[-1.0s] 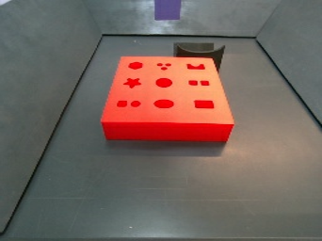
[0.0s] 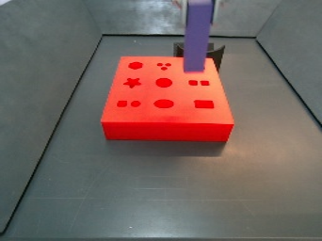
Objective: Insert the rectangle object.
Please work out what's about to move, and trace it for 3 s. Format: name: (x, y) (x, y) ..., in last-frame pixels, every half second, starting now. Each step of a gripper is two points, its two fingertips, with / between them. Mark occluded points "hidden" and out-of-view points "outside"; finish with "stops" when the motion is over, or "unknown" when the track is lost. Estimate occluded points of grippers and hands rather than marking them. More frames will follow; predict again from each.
purple rectangular block: (197, 34) (202, 53) (206, 72) (207, 80) (207, 86) (205, 92) (203, 99)
robot gripper: (185, 26)/(213, 25) (190, 46)/(216, 45) (195, 66)/(220, 65) (196, 75)/(221, 73) (196, 81)/(221, 79) (195, 87)/(218, 86) (193, 95)/(215, 93)

